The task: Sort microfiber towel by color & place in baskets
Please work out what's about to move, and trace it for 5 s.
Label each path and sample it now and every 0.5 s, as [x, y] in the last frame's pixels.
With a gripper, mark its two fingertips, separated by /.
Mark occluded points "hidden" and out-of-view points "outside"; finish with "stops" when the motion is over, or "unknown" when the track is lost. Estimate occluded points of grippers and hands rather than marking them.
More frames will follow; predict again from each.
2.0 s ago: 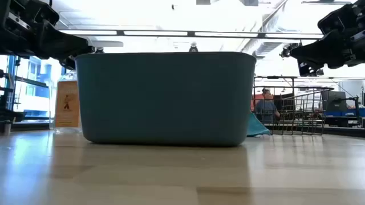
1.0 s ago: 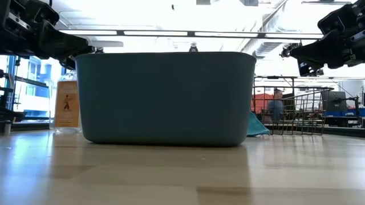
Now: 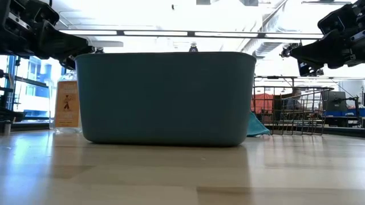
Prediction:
robot's right gripper: [290, 54]/[290, 54] [290, 54]/[290, 54] [290, 54]/[290, 54] [290, 54]/[290, 54] [290, 54]/[290, 54] [290, 54]/[290, 54] [290, 54]/[290, 54] [290, 54]/[290, 54] [290, 54]/[290, 54] [290, 54]/[290, 54] outside

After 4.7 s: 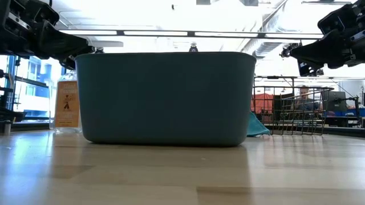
teal microfiber towel: [220, 122] [220, 122] [220, 122] [220, 122] [220, 122] [220, 122] [219, 119] [211, 101] [195, 67] [179, 28] [170, 11]
robot's right gripper: [290, 54]/[290, 54] outside [230, 4]/[231, 8] [198, 60]/[206, 66] [206, 97]/[210, 96] [213, 122]/[215, 118] [212, 115]/[212, 115] [198, 70]/[198, 70] [187, 25]/[187, 25] outside outside

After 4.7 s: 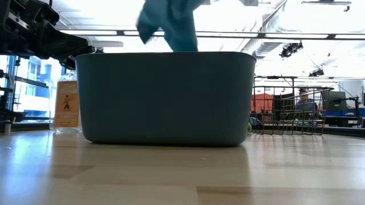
teal microfiber towel: [172, 13] [169, 11] [165, 9] [188, 25] [228, 54] [268, 83] [274, 106] [276, 117] [278, 120] stops
robot's right gripper: outside outside outside outside [254, 22]/[254, 22] [265, 54]/[265, 54] [265, 89]/[265, 89] [267, 110]/[267, 110] [269, 112]/[270, 113] [262, 97]/[264, 98] [239, 52]/[242, 62]

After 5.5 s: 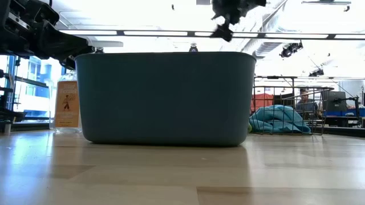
robot's right gripper: [211, 18]/[209, 35] [187, 5]/[186, 23] outside/[212, 18] outside/[212, 4] outside/[286, 26] outside outside outside outside outside outside

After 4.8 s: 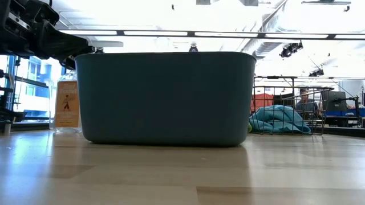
teal microfiber towel: hidden hidden [201, 7] [202, 7] [206, 14] [220, 46] [242, 73] [264, 100] [277, 115] stops
robot's right gripper: outside outside outside outside outside [237, 46]/[237, 46] [277, 83]/[277, 83] [266, 108]/[266, 108] [266, 117]/[269, 116] [260, 95]/[266, 95] [226, 64]/[232, 72]

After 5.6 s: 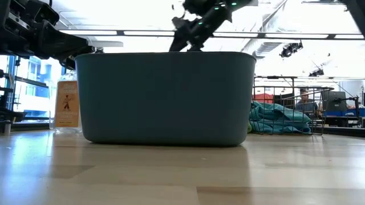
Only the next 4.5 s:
teal microfiber towel: hidden hidden hidden hidden [157, 65] [206, 37] [264, 52] [286, 60] [286, 67] [312, 78]
robot's right gripper: [166, 58]/[175, 67] [155, 101]/[165, 105] [155, 115]/[162, 115] [148, 62]/[148, 62] [174, 23]/[174, 23] outside outside outside outside [311, 0]/[311, 0]

